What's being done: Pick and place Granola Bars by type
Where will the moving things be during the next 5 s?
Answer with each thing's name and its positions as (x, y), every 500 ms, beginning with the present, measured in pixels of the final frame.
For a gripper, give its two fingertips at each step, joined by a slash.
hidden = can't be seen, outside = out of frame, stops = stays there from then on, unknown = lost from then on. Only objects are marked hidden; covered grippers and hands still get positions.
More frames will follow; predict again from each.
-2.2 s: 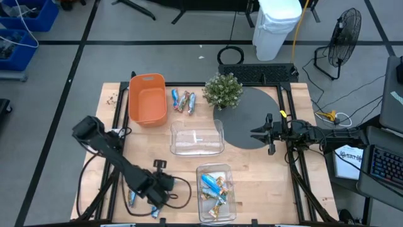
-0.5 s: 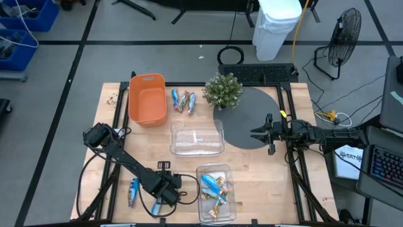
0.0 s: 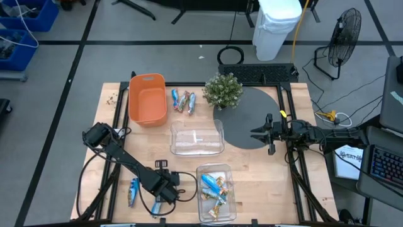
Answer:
green and blue granola bar: hidden hidden hidden hidden hidden (165, 206) (164, 191) (159, 163) (147, 170) (150, 166) (164, 152)
robot's left gripper: (164, 176)/(164, 182) (164, 177)/(164, 181) (166, 176)/(166, 177) (171, 173)/(171, 173) (175, 174)/(175, 174) (171, 202)/(171, 202) (171, 189)/(170, 189) (162, 153)/(161, 154) (145, 171)/(145, 172) (147, 170)/(146, 170) (164, 147)/(164, 147)

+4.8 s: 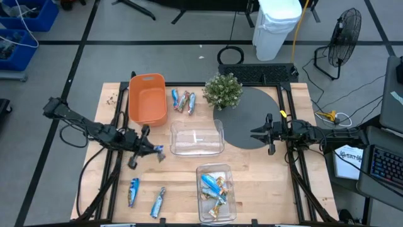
green and blue granola bar: (160, 154) (171, 150) (182, 147) (193, 143) (193, 141) (193, 141) (196, 137) (201, 143) stops
robot's left gripper: (160, 151)/(160, 151) (169, 143)/(169, 143) (182, 137)/(182, 137) (197, 140)/(197, 140) (198, 137)/(198, 137) (198, 137)/(198, 138) (198, 133)/(198, 136) (197, 131)/(198, 135) (198, 131)/(198, 135) (189, 148)/(187, 152) (161, 145)/(159, 149)

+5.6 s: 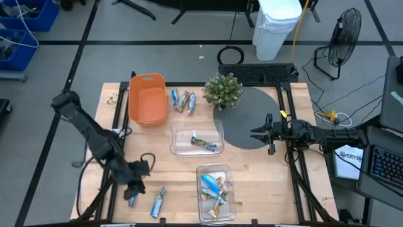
bright blue granola bar: (133, 192) (133, 192) (133, 192) (133, 192) (133, 192) (136, 190) (144, 183) (152, 175) (156, 172) (159, 172) (160, 171)
robot's left gripper: (145, 190)/(145, 193) (133, 180)/(135, 183) (132, 175)/(134, 178) (127, 181)/(129, 184) (124, 184)/(128, 188) (127, 182)/(133, 189) (136, 176)/(142, 182) (146, 166)/(152, 172) (147, 167)/(152, 172) (154, 164)/(159, 169) (156, 161)/(161, 165)

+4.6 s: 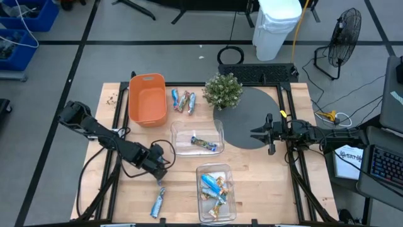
bright blue granola bar: (160, 172) (160, 171) (160, 172) (159, 172) (157, 174) (156, 175) (156, 175) (156, 176) (164, 175) (163, 164) (156, 155)
robot's left gripper: (155, 162)/(160, 167) (156, 161)/(161, 165) (155, 161)/(160, 166) (155, 162)/(159, 167) (154, 166)/(157, 169) (155, 168)/(155, 168) (155, 169)/(156, 169) (155, 169)/(155, 170) (166, 168)/(166, 168) (165, 152)/(165, 152) (161, 146)/(161, 146)

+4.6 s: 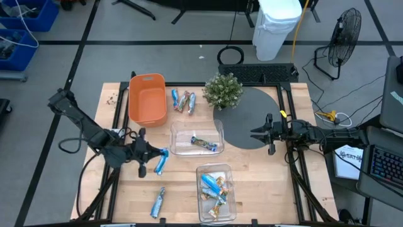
bright blue granola bar: (162, 161) (154, 153) (137, 162) (143, 159) (156, 151) (166, 146) (176, 142) (186, 137) (183, 137) (183, 137) (182, 141)
robot's left gripper: (165, 152)/(165, 152) (158, 144)/(158, 144) (144, 147)/(144, 147) (141, 162)/(141, 162) (157, 144)/(157, 144) (167, 139)/(167, 140) (180, 132)/(180, 133) (190, 129)/(190, 129) (185, 130)/(185, 130) (185, 131)/(185, 131) (185, 134)/(185, 135)

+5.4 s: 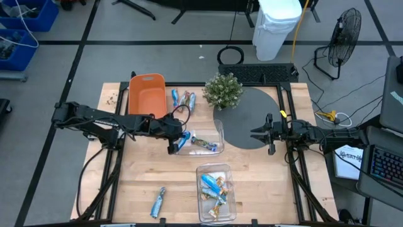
robot's left gripper: (185, 135)/(185, 135) (185, 136)/(185, 136) (187, 139)/(187, 139) (187, 136)/(188, 139) (191, 139)/(190, 148) (167, 174)/(162, 181) (144, 208)/(143, 210) (148, 214)/(148, 214) (157, 217)/(157, 217) (159, 205)/(159, 206) (156, 189)/(156, 189)

